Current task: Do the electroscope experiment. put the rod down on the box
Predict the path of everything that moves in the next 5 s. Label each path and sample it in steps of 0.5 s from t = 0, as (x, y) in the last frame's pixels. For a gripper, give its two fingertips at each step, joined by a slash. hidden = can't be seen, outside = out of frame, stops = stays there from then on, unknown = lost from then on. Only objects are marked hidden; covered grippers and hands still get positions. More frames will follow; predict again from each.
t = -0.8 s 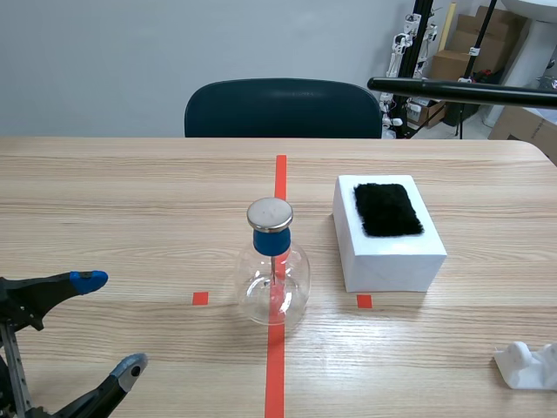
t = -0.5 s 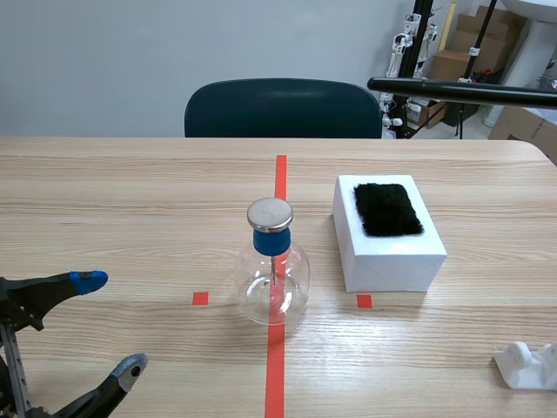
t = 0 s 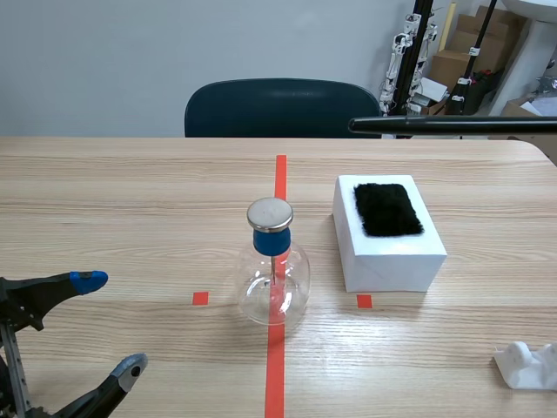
black rod with red band: (487, 125) (461, 120) (516, 114) (536, 119) (536, 162) (526, 213) (513, 244) (501, 269) (496, 279) (491, 284) (488, 286)
robot's right gripper: outside outside outside outside outside outside (527, 285)/(536, 286) (502, 296)/(512, 296) (498, 303)/(507, 303) (494, 299)/(506, 299) (479, 296)/(528, 295)

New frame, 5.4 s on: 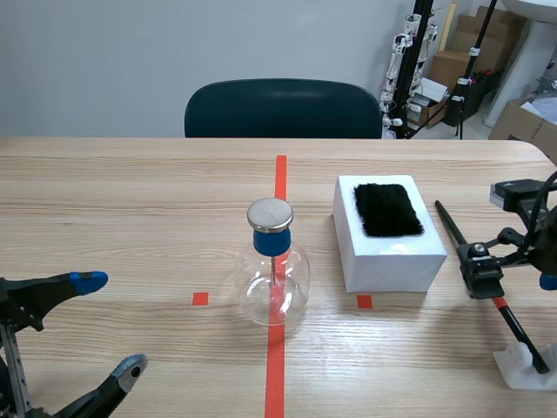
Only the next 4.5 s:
robot's right gripper: (475, 290)/(545, 286) (490, 269)/outside (483, 174)/outside (422, 204)/(489, 139) (419, 211)/(486, 146) stops

